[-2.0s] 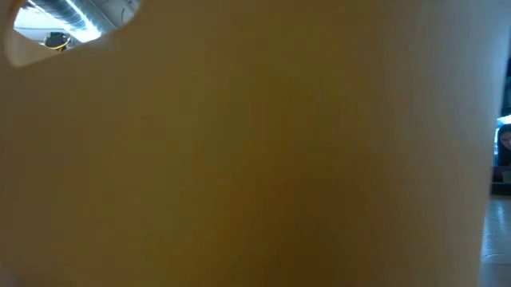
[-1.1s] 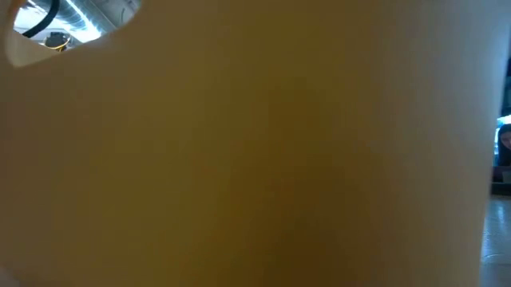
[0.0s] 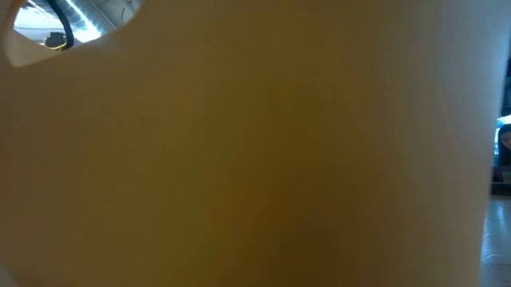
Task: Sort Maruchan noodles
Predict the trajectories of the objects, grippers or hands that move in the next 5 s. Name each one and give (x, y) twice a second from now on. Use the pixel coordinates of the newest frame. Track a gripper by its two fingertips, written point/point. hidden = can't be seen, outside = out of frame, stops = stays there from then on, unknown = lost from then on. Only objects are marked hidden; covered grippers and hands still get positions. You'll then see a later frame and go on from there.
yellow Maruchan noodle packet: hidden hidden hidden hidden (43, 44) (80, 38) (78, 38) (106, 29) hidden hidden hidden
black robot gripper: outside outside outside outside outside (68, 28)/(61, 32) (100, 13)/(90, 18) (120, 6)/(110, 10) outside outside outside

